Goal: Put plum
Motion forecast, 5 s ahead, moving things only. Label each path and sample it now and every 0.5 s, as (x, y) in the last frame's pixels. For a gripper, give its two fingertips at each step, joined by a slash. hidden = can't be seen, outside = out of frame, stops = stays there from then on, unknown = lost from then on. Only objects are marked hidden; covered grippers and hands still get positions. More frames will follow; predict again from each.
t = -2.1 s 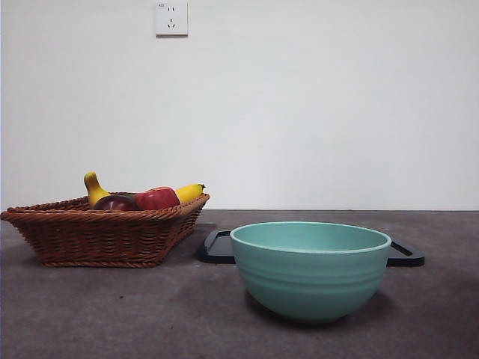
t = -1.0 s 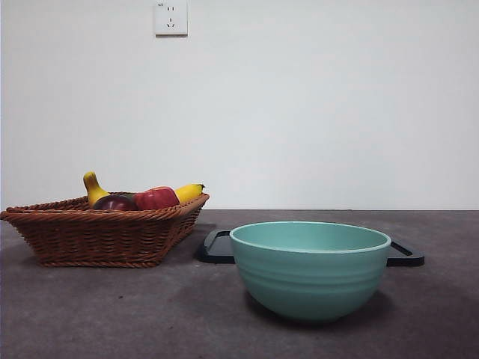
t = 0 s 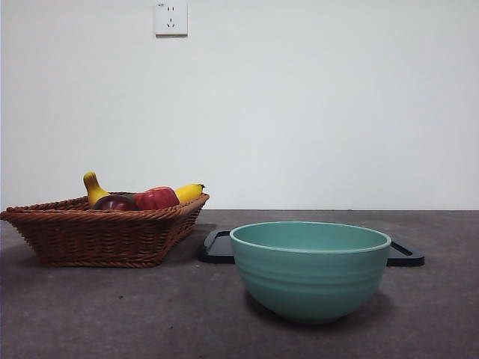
dark purple plum: (115, 215) (115, 215) (115, 215) (115, 215) (115, 215) (114, 215) (123, 174) (194, 113) (290, 171) (311, 249) (308, 258)
left gripper: outside outside outside outside (62, 146)/(113, 130) (87, 204)/(131, 200) (103, 176)/(142, 171) (167, 118)/(217, 102) (259, 182)/(315, 165) (286, 254)/(345, 252) (284, 196)/(346, 186)

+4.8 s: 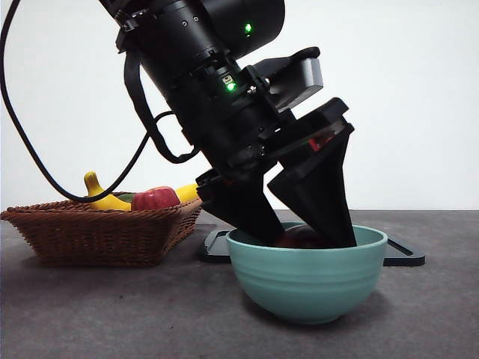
dark purple plum: (308, 257) (308, 259) (308, 259) (308, 259) (308, 259) (308, 259) (305, 255) (286, 198) (293, 189) (294, 216) (294, 217)
teal ribbed bowl: (307, 271) (308, 271) (308, 271) (308, 271) (308, 271) (308, 271) (306, 268) (287, 210) (293, 196) (295, 223) (294, 225)
left gripper: (290, 253)/(356, 254) (269, 100)/(325, 70) (82, 22)/(121, 0) (27, 86)/(55, 4) (30, 82)/(57, 2) stops
right gripper: outside outside outside outside (393, 85)/(438, 132) (337, 223)/(375, 231) (343, 247)/(353, 246) (324, 194)/(334, 195) (326, 185)/(332, 188) (327, 212)/(334, 214) (323, 153)/(348, 158)

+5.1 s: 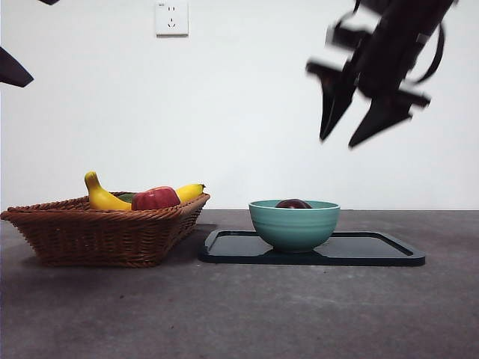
left gripper: (30, 82)/(57, 2) (30, 82)/(57, 2) (30, 82)/(57, 2) (30, 82)/(57, 2) (35, 82)/(63, 2) (50, 83)/(82, 4) (149, 76)/(189, 19) (240, 127)/(282, 101) (269, 192)/(310, 184) (275, 209)/(314, 205) (276, 217)/(309, 214)
right gripper: (322, 141)/(351, 147) (360, 10)/(391, 28) (421, 34)/(449, 67) (424, 36)/(452, 69) (424, 37)/(452, 70) (424, 36)/(452, 70) (426, 38)/(454, 71) (429, 40)/(457, 74) stops

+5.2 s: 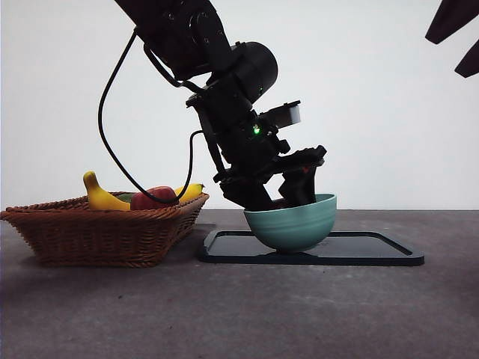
dark purple plum: (287, 216) (282, 147) hidden (100, 138) (103, 180) (108, 214) stops
left gripper: (276, 221)/(308, 218) (267, 146)/(306, 142) outside (81, 132)/(129, 129) (88, 179)/(134, 177) (91, 214)/(138, 213) (76, 143)/(119, 116) (42, 63)/(76, 10) (11, 52)/(37, 0) stops
right gripper: (430, 40)/(459, 75) (430, 41)/(459, 75) (430, 41)/(458, 74) (430, 40)/(458, 74) (430, 40)/(458, 74) (430, 40)/(458, 74) (427, 39)/(456, 72) (423, 37)/(454, 70) (407, 48)/(443, 77) (365, 98)/(405, 115) (330, 171)/(365, 181)

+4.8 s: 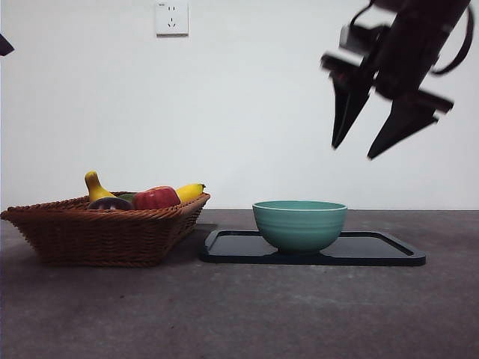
teal ribbed bowl: (299, 227) (299, 227) (303, 220) (323, 127) (339, 116) (313, 220) (306, 267) (308, 271) stops
left gripper: (11, 52)/(37, 0) (8, 53)/(34, 0) (8, 53)/(34, 0) (8, 53)/(34, 0) (8, 53)/(34, 0) (8, 53)/(34, 0) (8, 53)/(34, 0) (8, 53)/(34, 0) (8, 53)/(34, 0) (8, 53)/(34, 0) (17, 22)/(40, 0)
right gripper: (334, 148)/(370, 159) (324, 209)/(357, 218) (336, 211)/(343, 213) (360, 119)/(370, 122) (384, 100)/(400, 102) (353, 202)/(368, 203) (334, 246)/(364, 243) (325, 152)/(370, 162) outside outside outside

